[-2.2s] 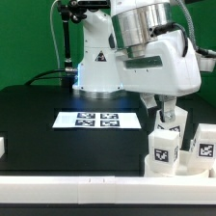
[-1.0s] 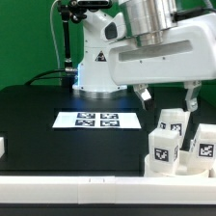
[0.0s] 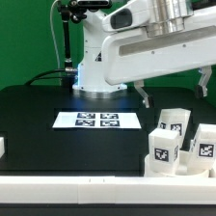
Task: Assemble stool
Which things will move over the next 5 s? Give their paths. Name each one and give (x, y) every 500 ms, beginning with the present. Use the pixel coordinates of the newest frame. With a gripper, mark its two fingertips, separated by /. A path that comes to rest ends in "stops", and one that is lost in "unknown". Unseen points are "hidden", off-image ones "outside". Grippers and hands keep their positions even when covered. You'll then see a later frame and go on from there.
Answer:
gripper: (154, 106)/(196, 98) (165, 106)/(194, 97) (165, 107)/(186, 97) (166, 107)/(169, 99) (167, 108)/(160, 101) (173, 118)/(161, 110) (171, 121)/(160, 112) (167, 120)/(161, 115) (166, 120)/(162, 115) (160, 121)/(165, 115) (157, 120)/(172, 116)

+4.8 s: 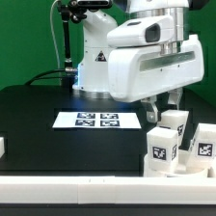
white stool leg: (172, 133) (173, 134) (175, 135) (181, 135) (187, 136) (189, 136) stops
white stool leg: (163, 151) (158, 150) (155, 149) (155, 144) (154, 139) (154, 137) stops
white stool leg: (203, 149) (201, 150) (197, 150) (189, 151) (180, 152) (177, 153) stops
gripper: (157, 121)/(169, 116) (158, 120)/(176, 116) (160, 119)/(180, 116) (177, 118)/(198, 117) (186, 118)/(203, 118) (190, 117)/(201, 119) (186, 115)/(207, 116) (189, 96)/(214, 94) (186, 99)/outside (185, 101)/outside (189, 103)/outside

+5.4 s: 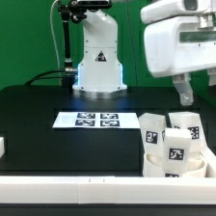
white stool leg: (189, 136) (189, 136) (189, 136) (191, 137) (191, 137) (191, 137) (192, 138) (193, 138) (196, 137) (198, 137) (198, 136)
white stool leg: (154, 137) (154, 137) (154, 137) (154, 137) (154, 137) (154, 137) (155, 137) (157, 136) (159, 134) (161, 132) (161, 131)
white stool leg: (177, 153) (177, 153) (177, 153) (177, 153) (177, 153) (177, 153) (176, 154) (173, 153) (169, 150) (165, 147) (167, 146)
round white stool seat: (175, 168) (175, 168) (175, 168) (175, 168) (175, 168) (175, 168) (175, 168) (175, 168) (174, 166) (173, 164) (173, 163)
gripper: (191, 103)/(213, 97) (201, 105)/(205, 101) (207, 109)/(193, 107) (207, 119)/(187, 116) (205, 123)/(186, 119) (205, 124)/(192, 118) (201, 123)/(195, 120) (199, 123)/(197, 120) (201, 122)/(210, 119) (197, 122)/(214, 119) (198, 121)/outside

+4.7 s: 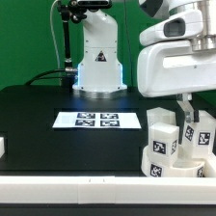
white stool leg: (162, 131) (160, 131) (157, 132) stops
gripper: (197, 121)/outside (190, 123)/(211, 120) (187, 124)/(210, 122) (184, 124)/outside (183, 112)/outside (182, 112)/outside (177, 115)/outside (176, 122)/outside (185, 125)/(213, 125) (186, 125)/(207, 125) (189, 124)/(207, 127)

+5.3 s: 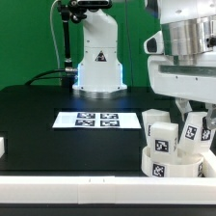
gripper: (193, 123)/(208, 127) (196, 122)/(207, 127) (196, 116)/outside (194, 112)/outside (191, 113)/outside (190, 116)/outside (194, 121)/outside (197, 122)/(213, 113) (203, 129)/(198, 119) (200, 128)/(194, 122) (198, 128)/(194, 123)

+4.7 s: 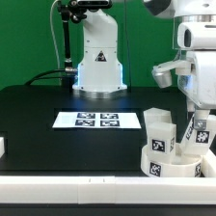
white stool leg: (198, 137) (198, 137) (197, 136) (196, 136) (193, 137) (191, 137) (190, 136) (190, 136) (189, 136) (187, 136) (186, 136)
gripper: (199, 128)/(194, 123) (196, 128)/(195, 123) (189, 128)/(200, 123) (186, 127)/(202, 124) (183, 126)/(204, 126) (183, 125)/(204, 127) (188, 125)/(203, 127) (194, 123)/(202, 128) (198, 121)/(203, 130) (198, 105)/(214, 110) (191, 106)/outside

